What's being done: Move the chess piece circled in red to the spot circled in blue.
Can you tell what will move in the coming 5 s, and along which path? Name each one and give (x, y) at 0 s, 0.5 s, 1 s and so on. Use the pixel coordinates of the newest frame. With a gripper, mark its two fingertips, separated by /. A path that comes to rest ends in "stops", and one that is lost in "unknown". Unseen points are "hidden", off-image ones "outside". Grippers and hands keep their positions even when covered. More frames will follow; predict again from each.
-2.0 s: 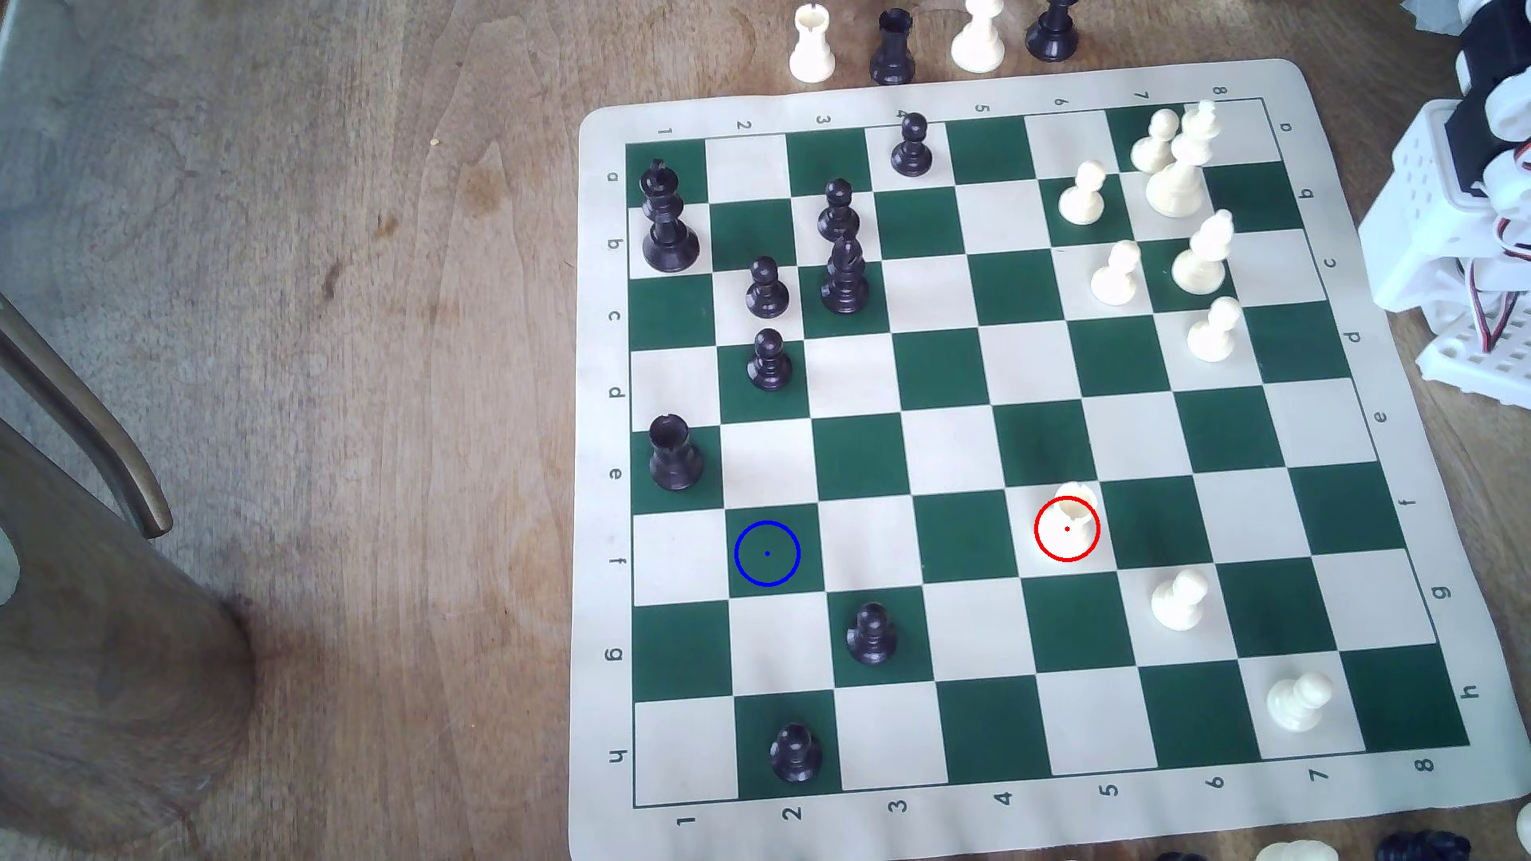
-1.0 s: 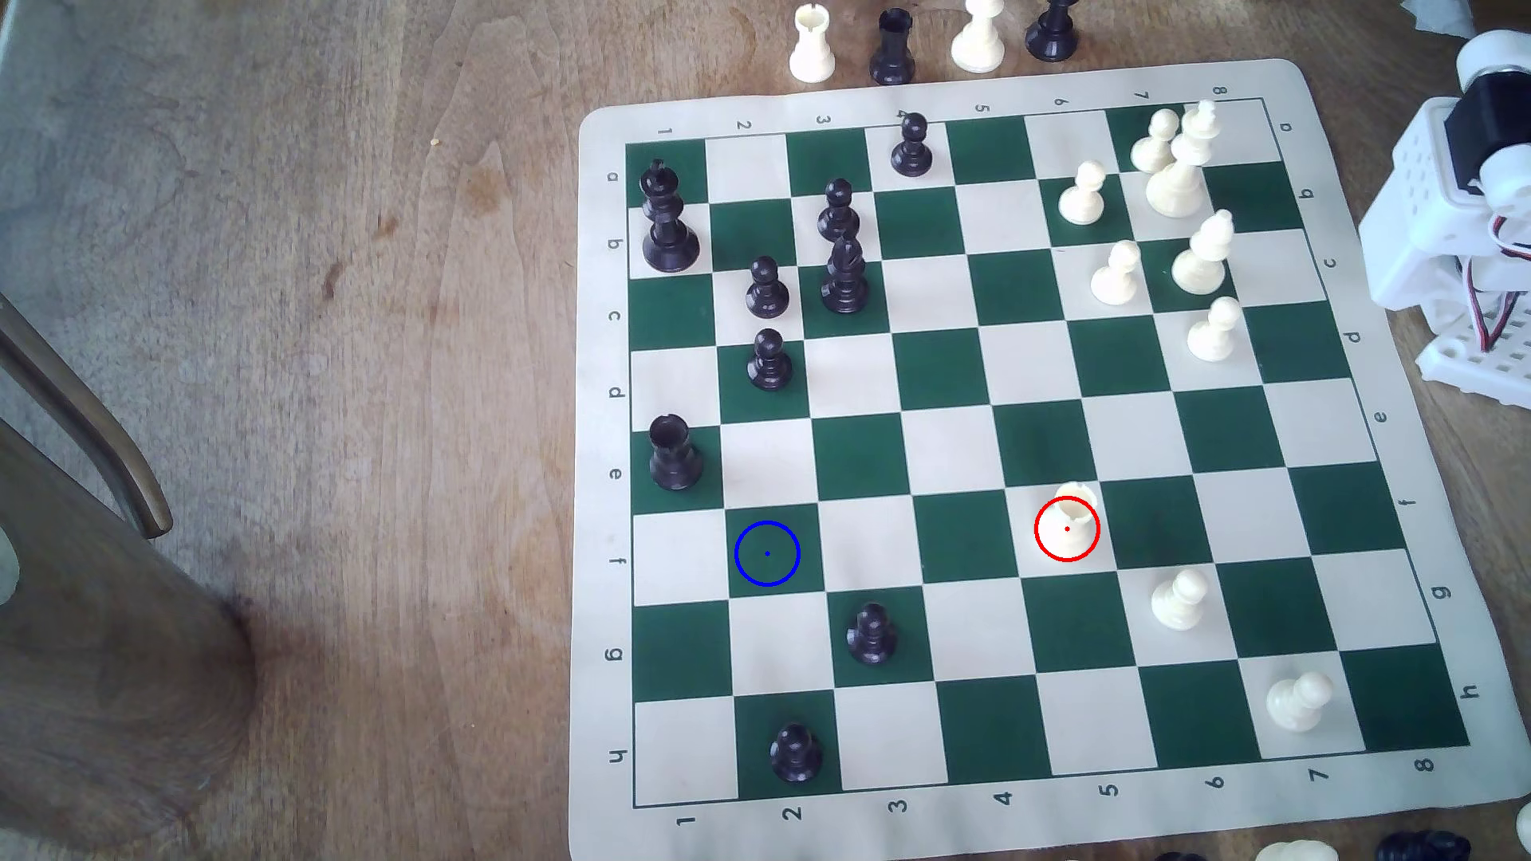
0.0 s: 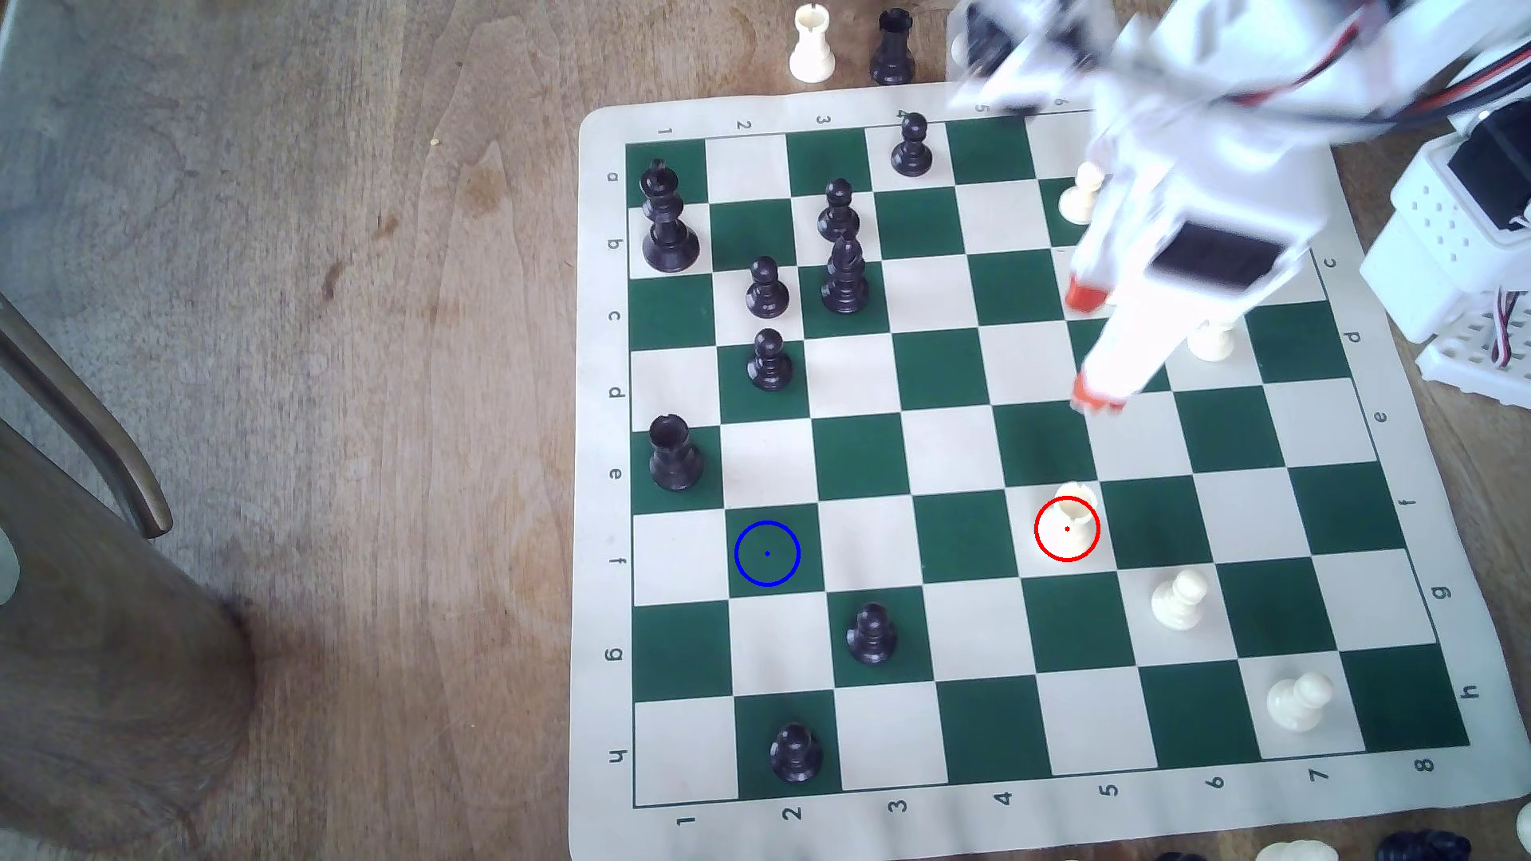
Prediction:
white rook: (1069, 519) (1069, 519) (1069, 519) (1069, 519) (1069, 519) (1069, 519) (1065, 507) (1029, 435) (890, 497) (882, 515) (876, 526)
gripper: (1079, 355)/(1064, 301) (1115, 442)/(1106, 382) (1088, 515)/(1076, 456) (1067, 537)/(1057, 485) (1069, 543)/(1060, 496) (1069, 543)/(1062, 507) (1067, 537)/(1063, 520) (1035, 467)/(1032, 451) (902, 518)/(899, 501) (856, 525)/(855, 509) (875, 561)/(873, 545)

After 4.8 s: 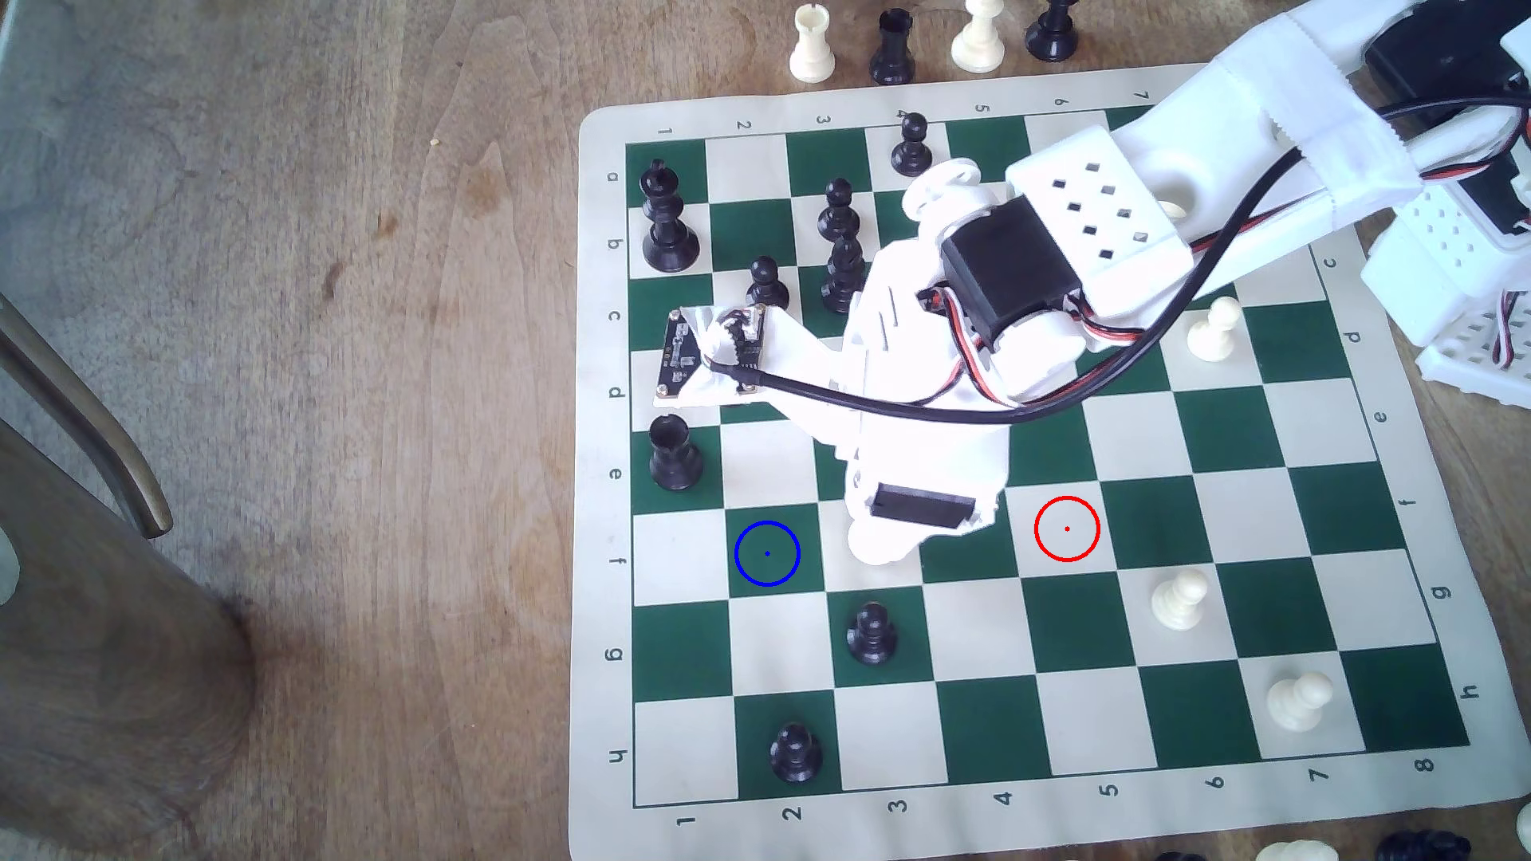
gripper: (876, 557)/(874, 540) (888, 556)/(883, 512) (888, 496)/(878, 413) (997, 405)/(981, 327) (1086, 262)/(1076, 192) (1092, 149)/(1093, 99) (999, 153)/(1000, 131) outside outside outside outside

